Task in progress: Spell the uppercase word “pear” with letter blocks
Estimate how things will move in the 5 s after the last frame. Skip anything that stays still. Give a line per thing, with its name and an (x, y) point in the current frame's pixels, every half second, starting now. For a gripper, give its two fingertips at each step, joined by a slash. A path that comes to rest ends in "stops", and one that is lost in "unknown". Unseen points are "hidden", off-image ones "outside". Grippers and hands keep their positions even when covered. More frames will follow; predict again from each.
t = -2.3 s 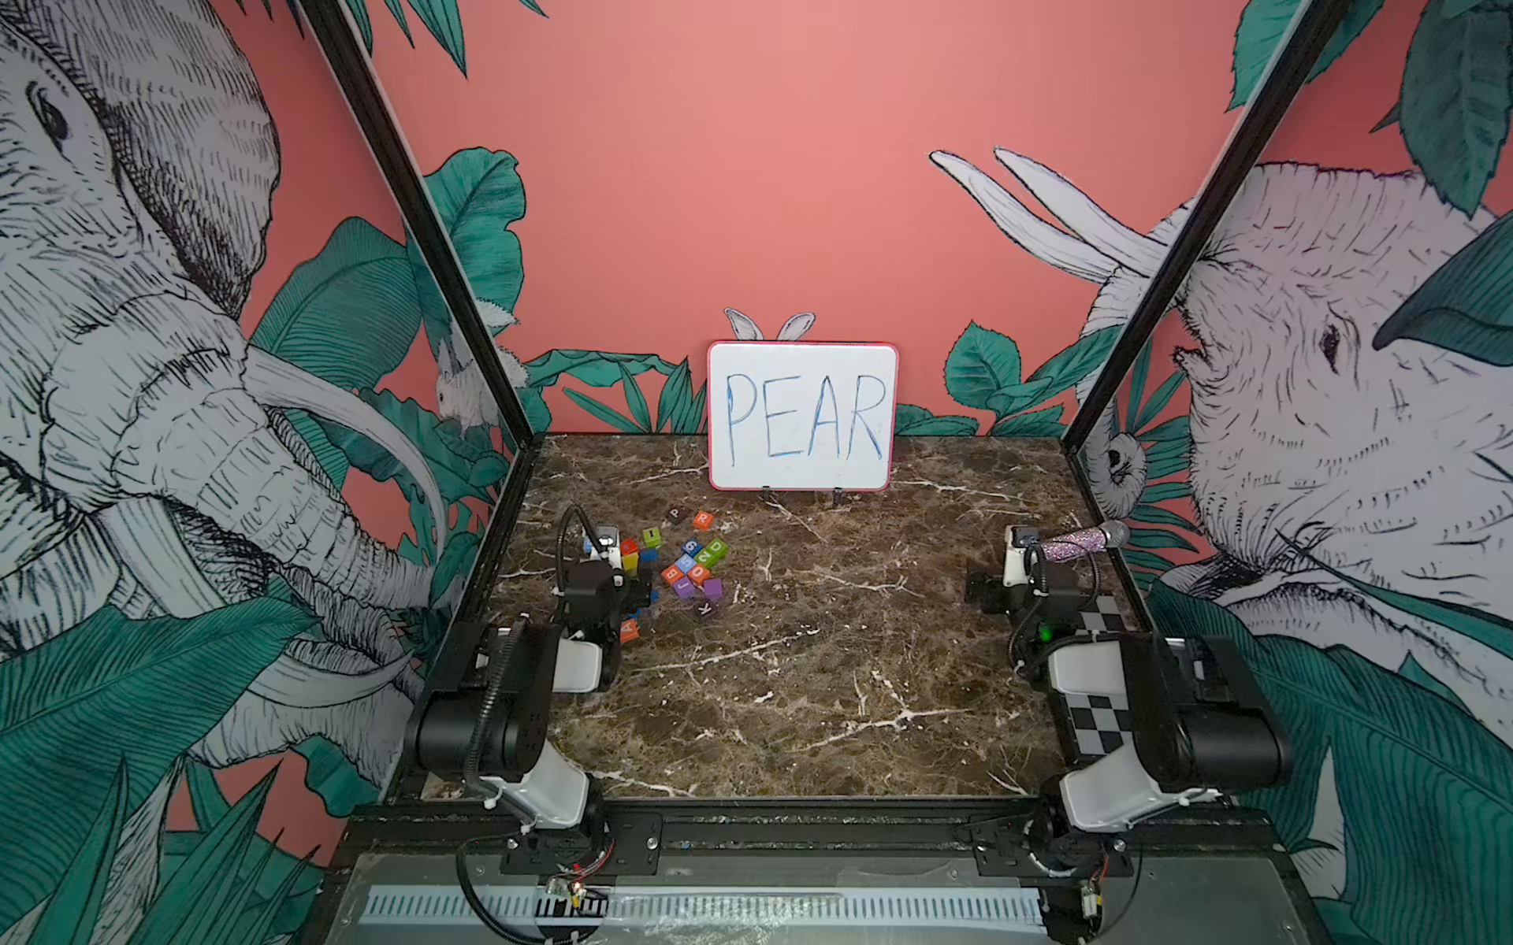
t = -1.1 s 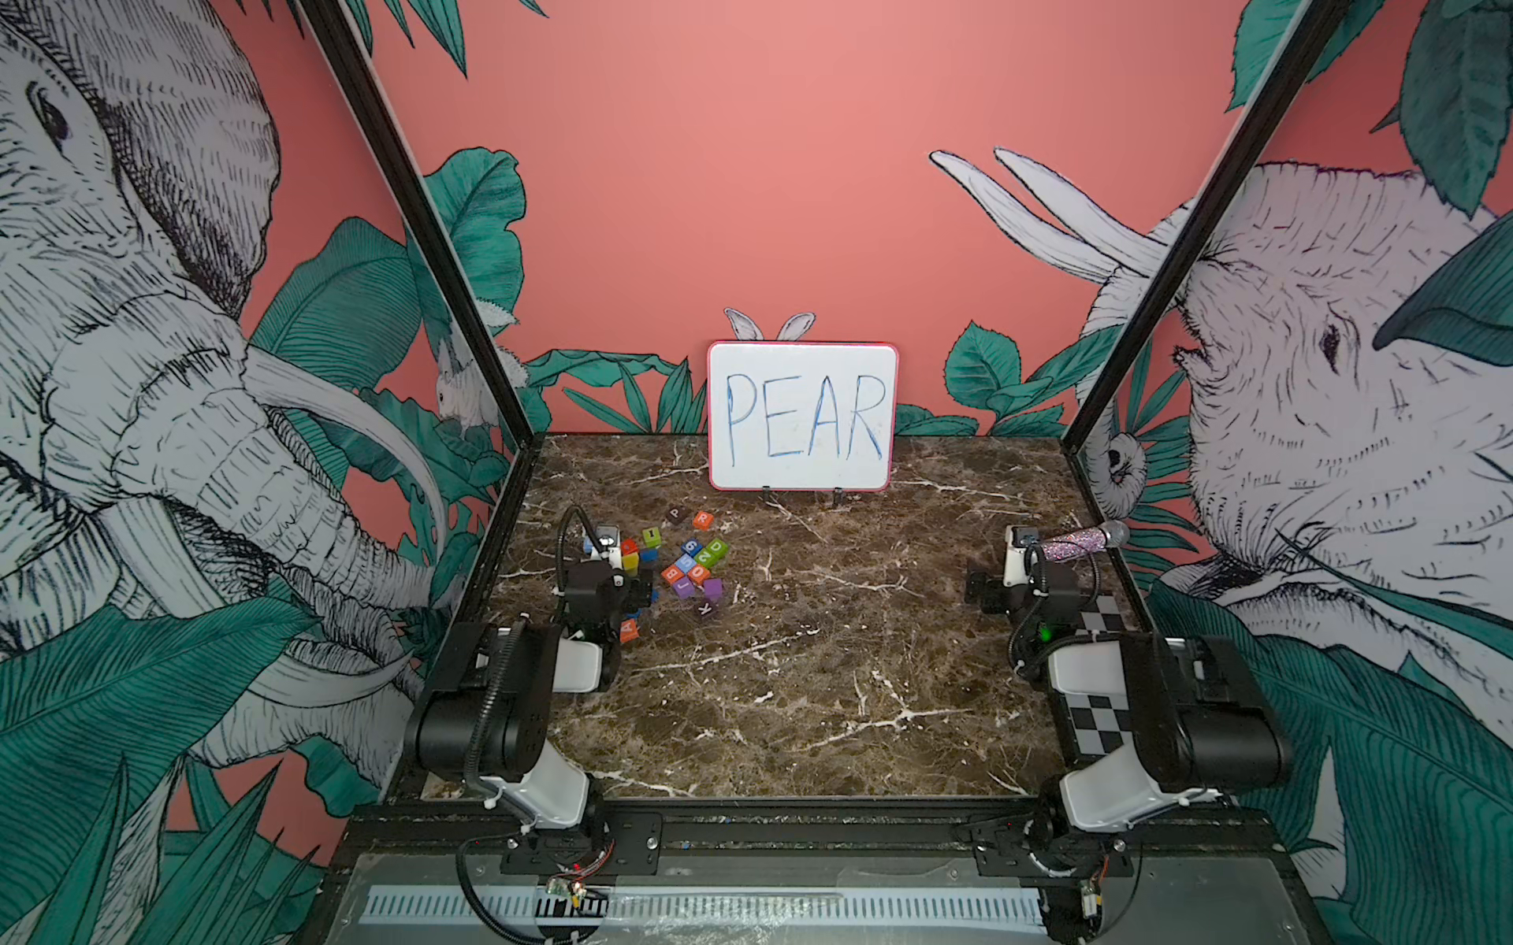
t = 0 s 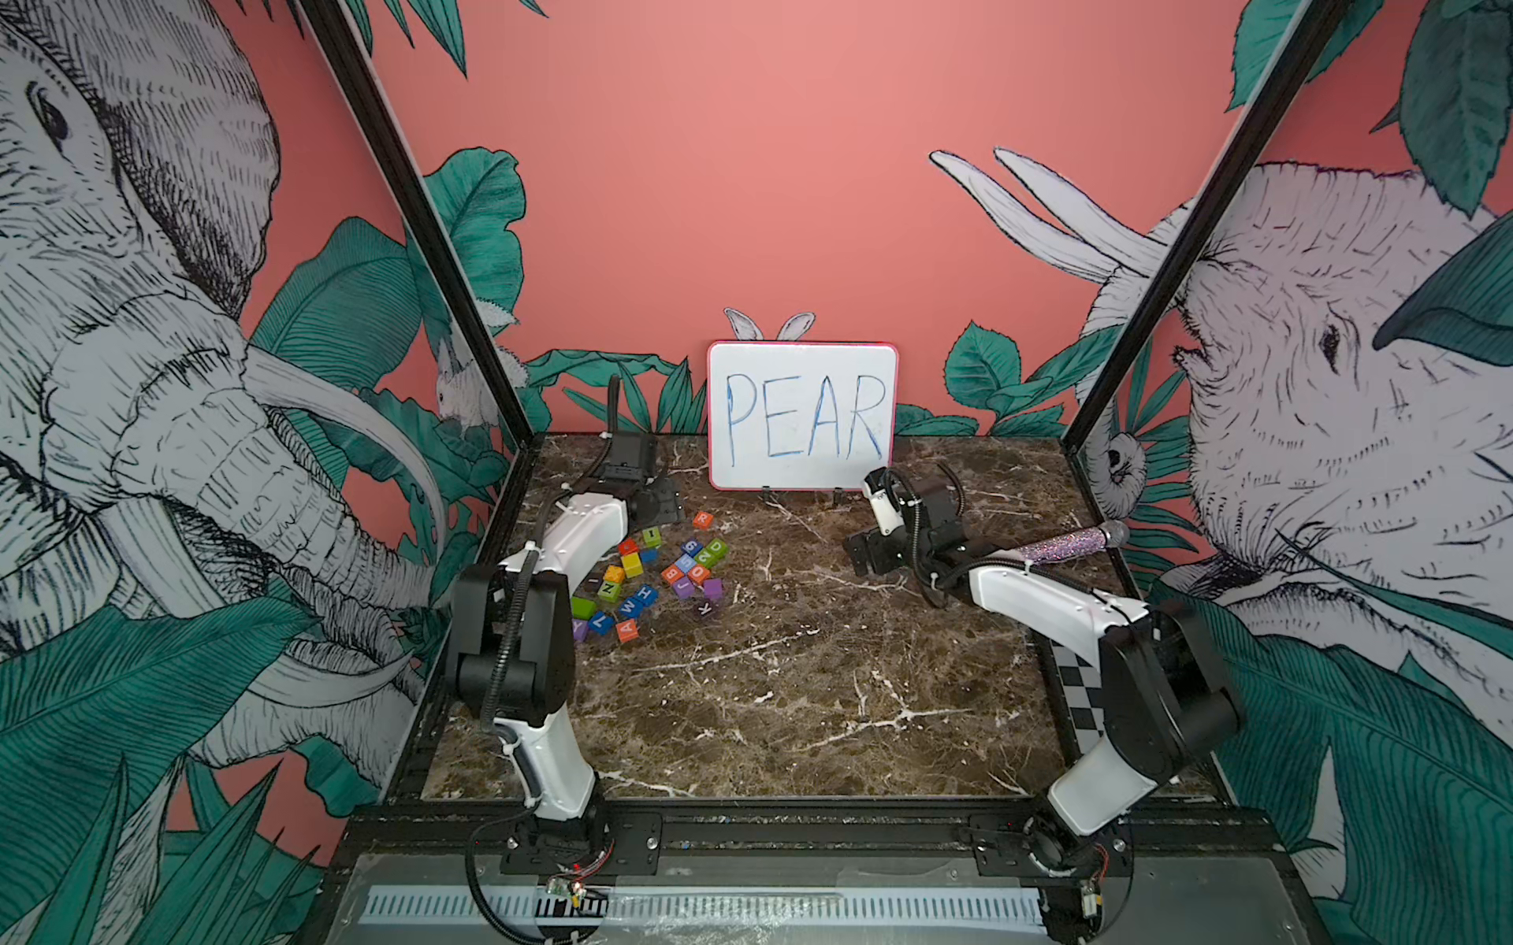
left gripper: (634, 510)/(676, 503) (655, 510)/(695, 506) (662, 517)/(697, 508) (663, 519)/(693, 511) (664, 520)/(690, 513) (664, 520)/(688, 515) (675, 515)/(698, 510) (714, 515)/(738, 510) (750, 526)/(774, 521) stops
right gripper: (856, 569)/(851, 541) (794, 562)/(780, 536) (783, 558)/(766, 534) (784, 560)/(766, 538) (785, 563)/(766, 541) (785, 565)/(766, 544) (792, 574)/(775, 551) (808, 591)/(794, 567) (812, 599)/(800, 573) (809, 590)/(797, 564) (806, 581)/(794, 555)

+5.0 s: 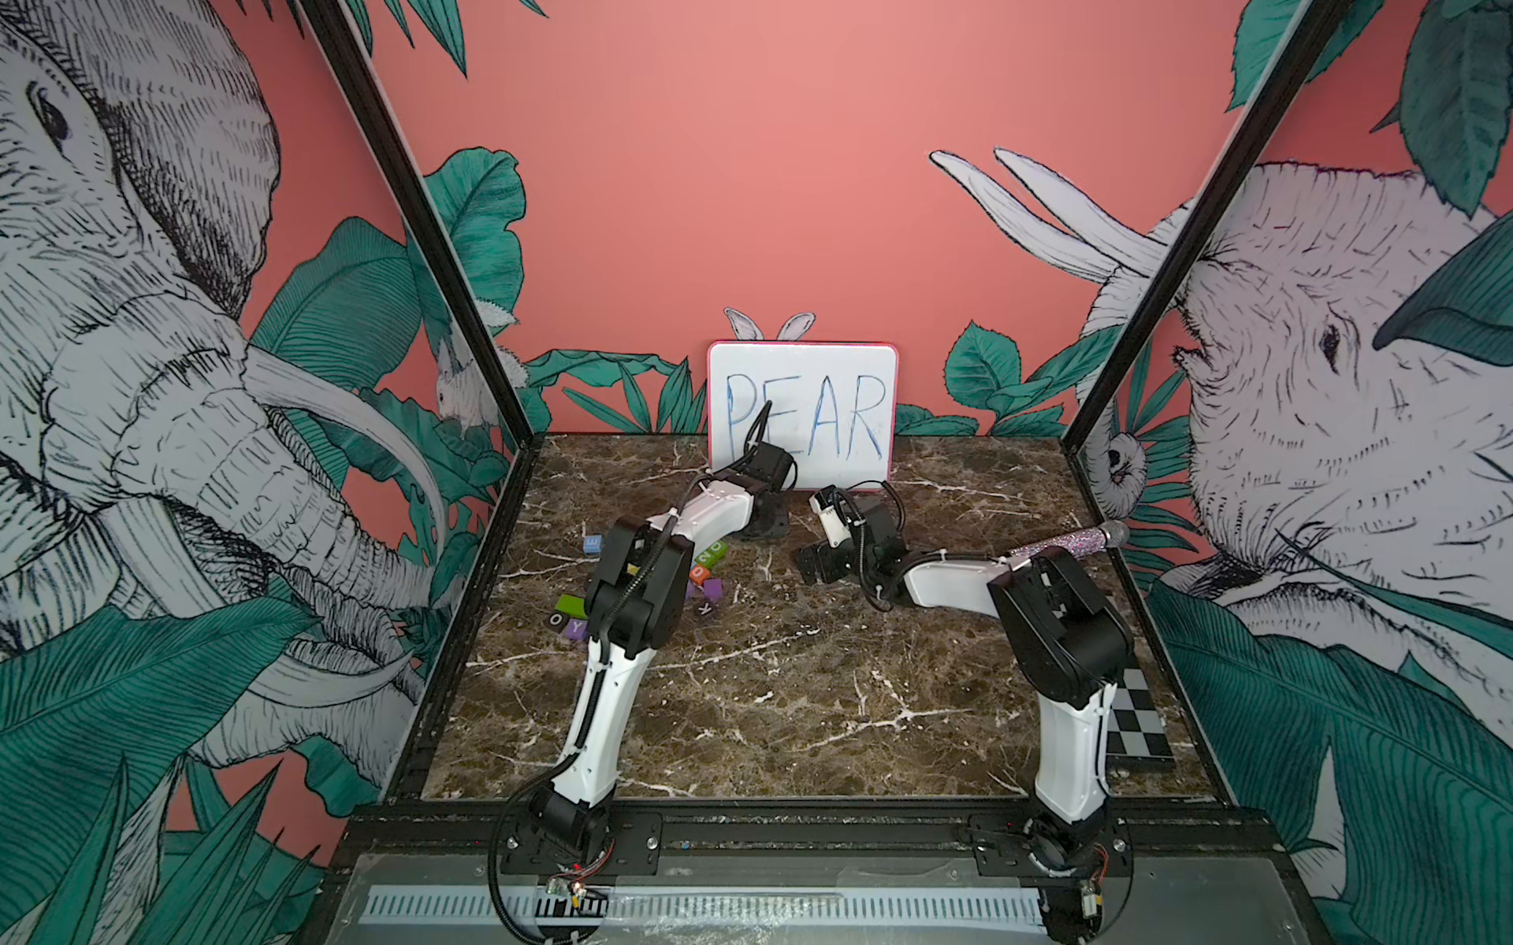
left gripper: (754, 534)/(778, 527) (754, 534)/(778, 527) (754, 534)/(778, 527) (754, 534)/(778, 527) (749, 534)/(785, 527) (747, 532)/(785, 524) (717, 549)/(756, 542) (686, 567)/(728, 560) (651, 582)/(694, 573) (614, 596)/(656, 582) (588, 594)/(630, 578)
right gripper: (806, 581)/(794, 555) (806, 582)/(794, 555) (806, 584)/(794, 555) (806, 584)/(794, 555) (806, 584)/(794, 555) (806, 586)/(792, 558) (804, 593)/(790, 565) (802, 600)/(788, 573) (797, 600)/(783, 574) (789, 596)/(775, 570) (776, 575)/(761, 549)

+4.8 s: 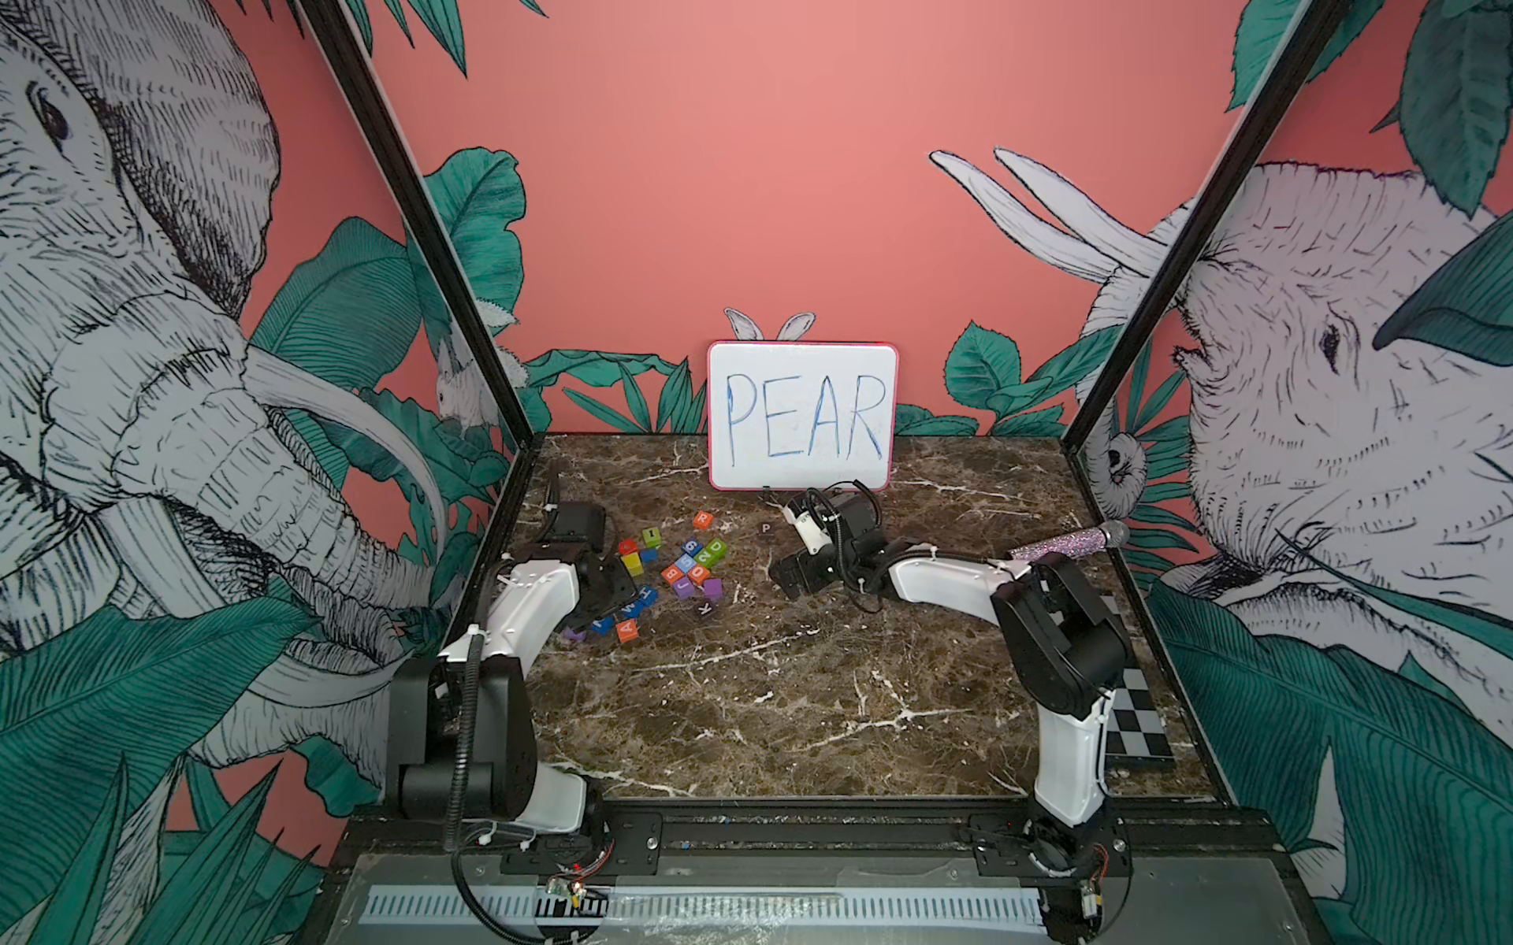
left gripper: (591, 605)/(634, 588) (584, 579)/(624, 562) (570, 553)/(608, 537) (577, 536)/(615, 524) (582, 546)/(605, 536) (582, 546)/(605, 536) (642, 552)/(664, 542) (701, 558)/(723, 548) (753, 564)/(774, 555) (772, 575)/(792, 564) (784, 580)/(801, 567)
right gripper: (785, 593)/(771, 567) (764, 548)/(747, 522) (758, 544)/(741, 518) (759, 555)/(740, 529) (740, 560)/(721, 534) (745, 558)/(726, 532) (774, 580)/(756, 553) (804, 603)/(787, 575) (828, 621)/(812, 593) stops

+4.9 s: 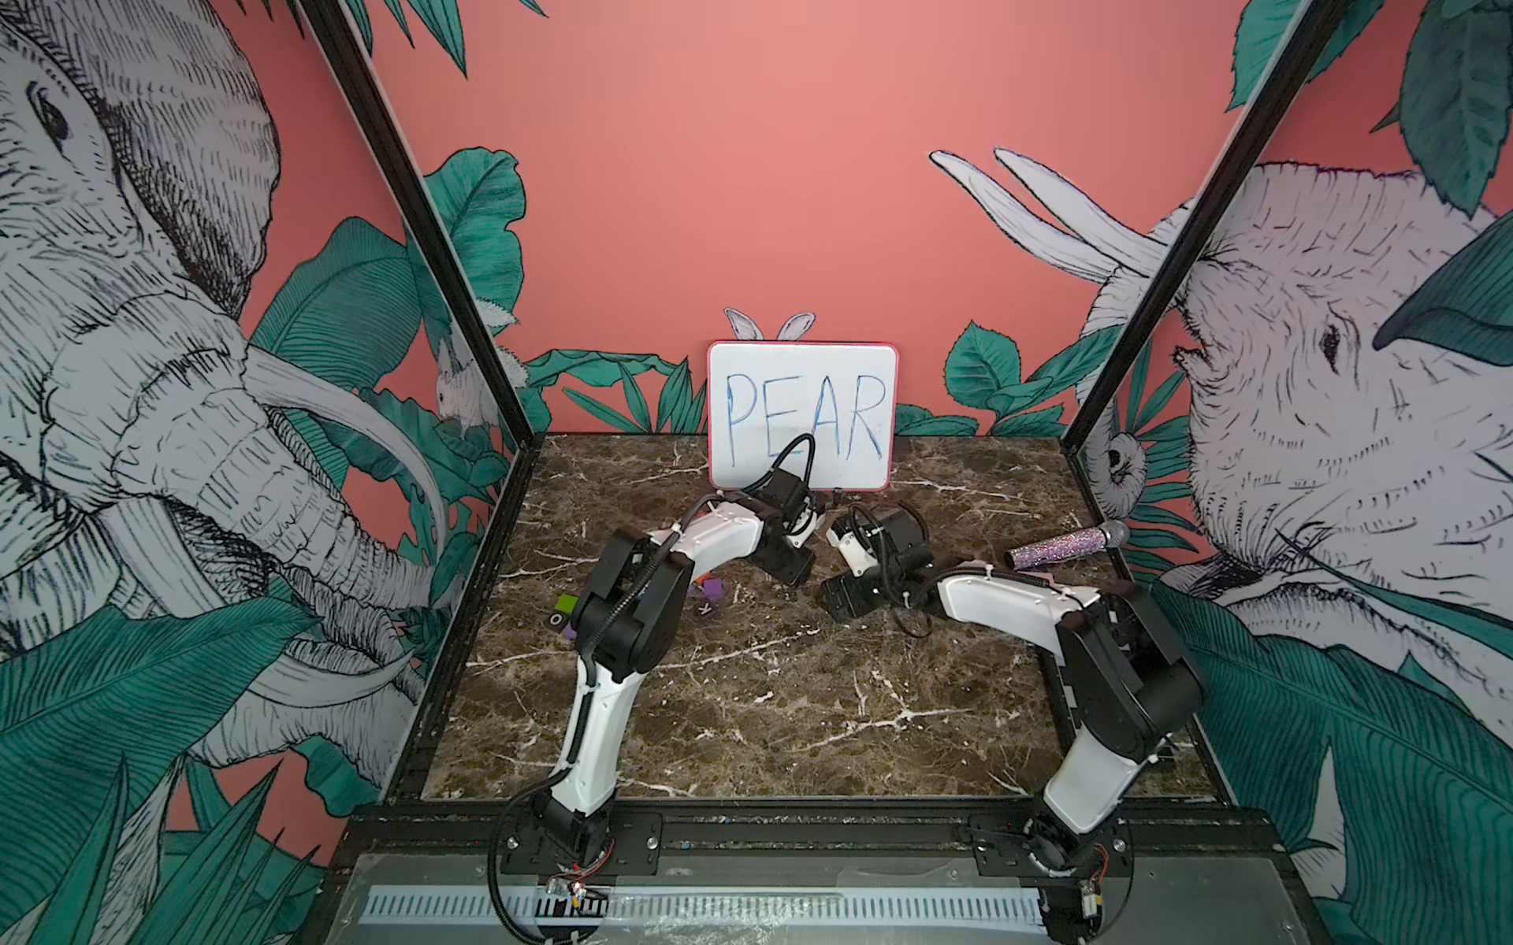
left gripper: (787, 584)/(806, 572) (773, 568)/(783, 546) (754, 568)/(759, 541) (743, 569)/(747, 540) (737, 570)/(740, 539) stops
right gripper: (835, 619)/(818, 593) (807, 589)/(790, 567) (799, 584)/(785, 566) (798, 582)/(784, 566) (796, 582)/(782, 565) (794, 584)/(780, 565) (787, 572)/(777, 553) (781, 548)/(778, 528) stops

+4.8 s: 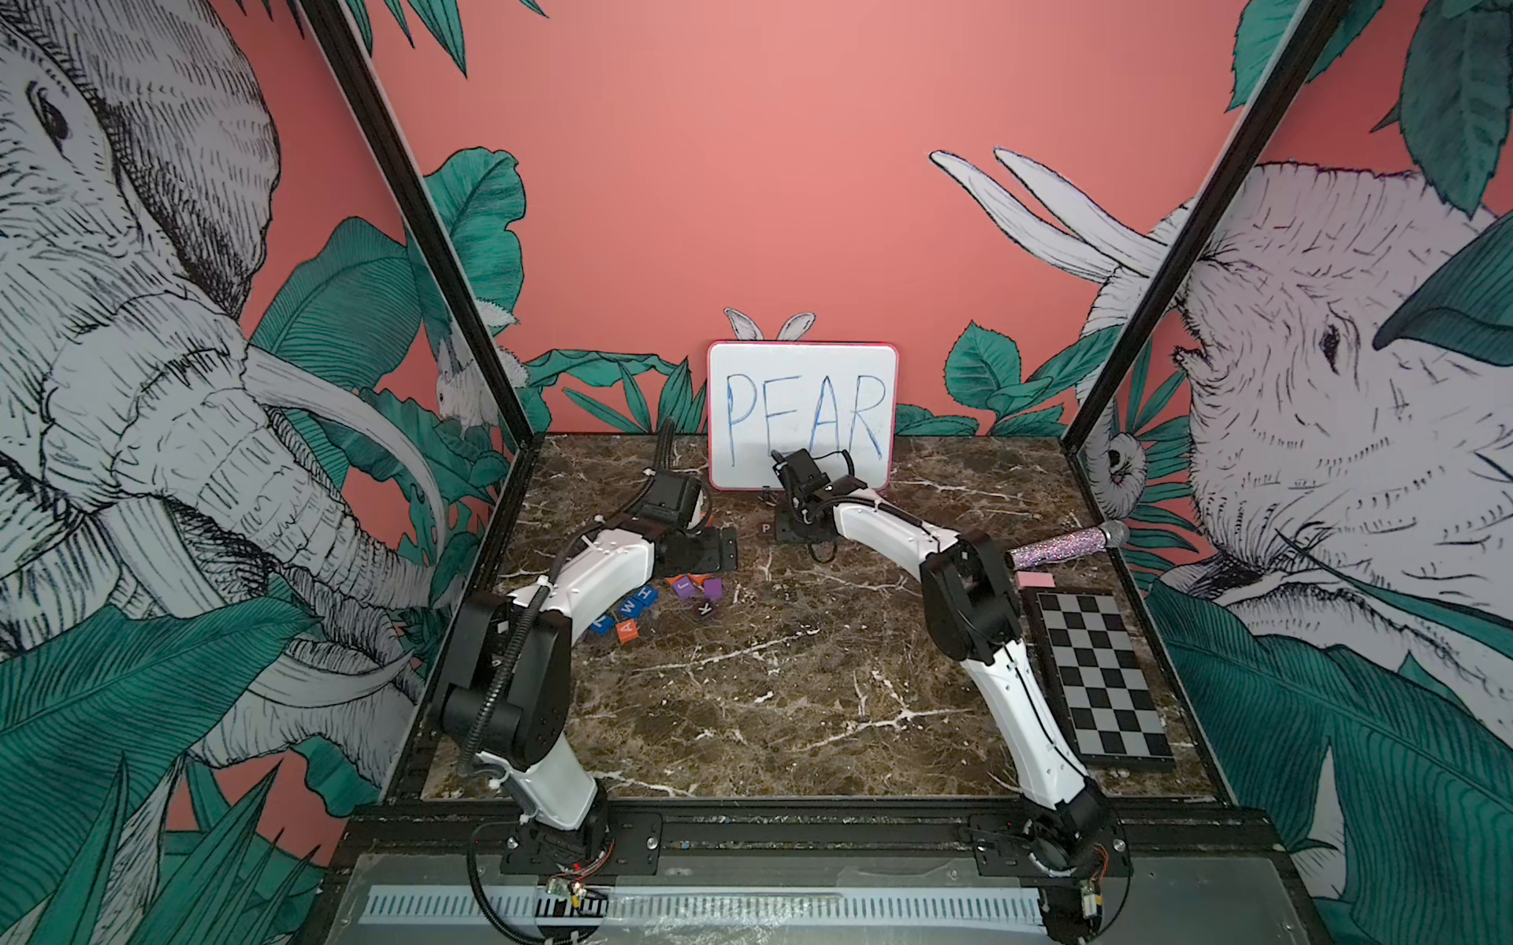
left gripper: (733, 567)/(733, 534) (733, 567)/(733, 534) (733, 567)/(733, 534) (723, 575)/(723, 541) (712, 584)/(710, 550) (700, 593)/(698, 558) (652, 627)/(674, 598) (615, 651)/(658, 629) (609, 643)/(650, 625) stops

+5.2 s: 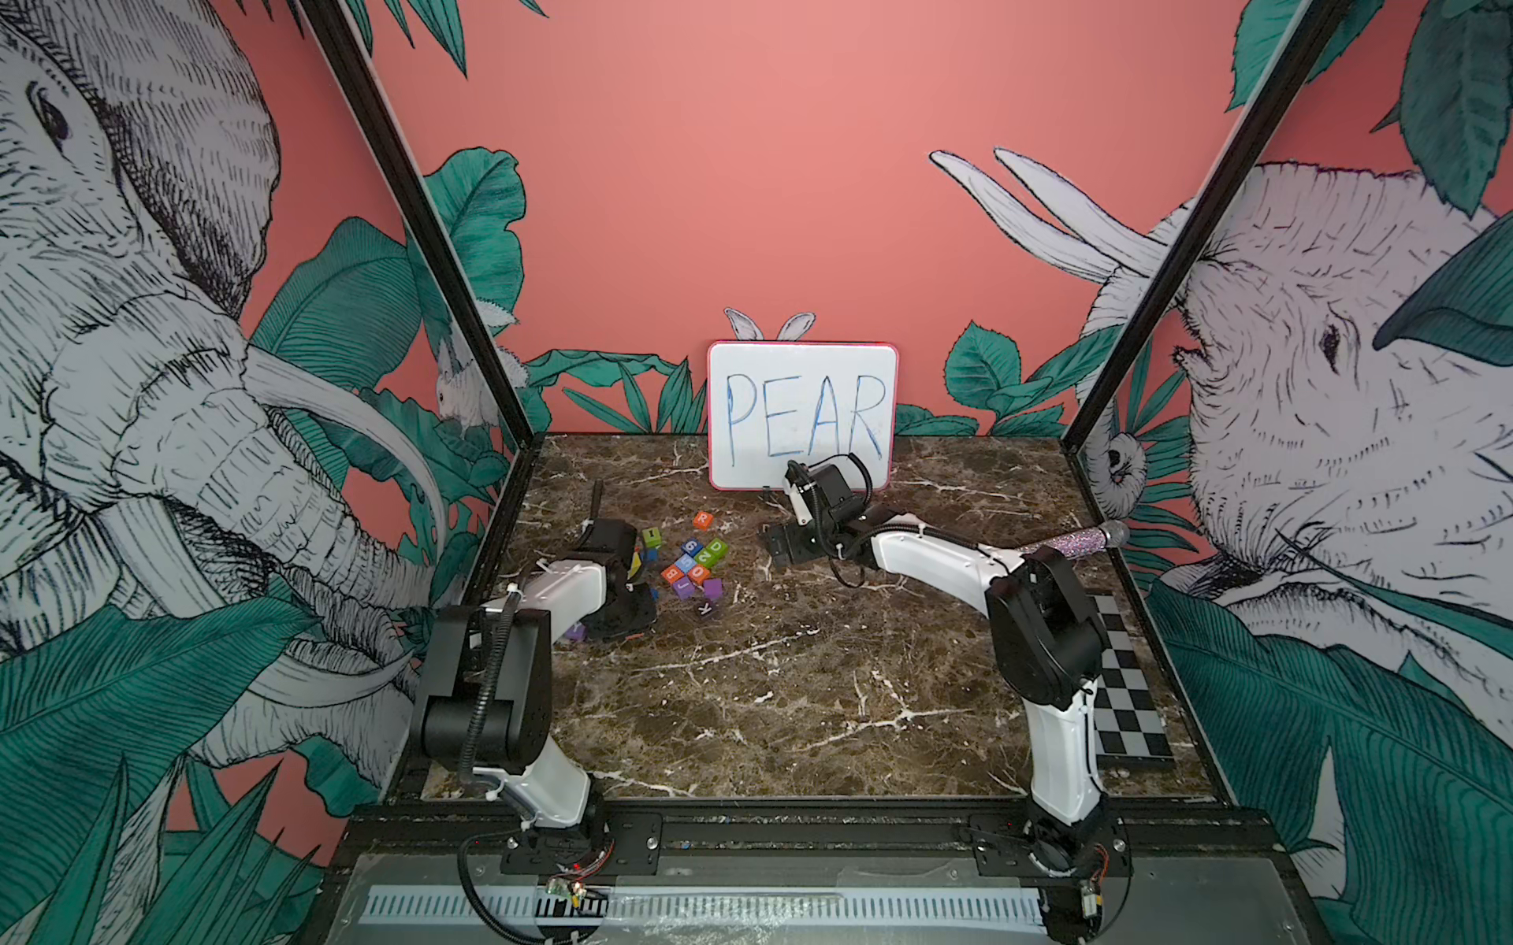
left gripper: (617, 633)/(643, 624) (686, 586)/(710, 576) (727, 569)/(751, 559) (762, 559)/(786, 550) (797, 550)/(821, 541) (806, 546)/(830, 536) stops
right gripper: (775, 565)/(766, 532) (815, 576)/(809, 545) (834, 584)/(830, 553) (848, 590)/(845, 559) (862, 596)/(860, 566) stops

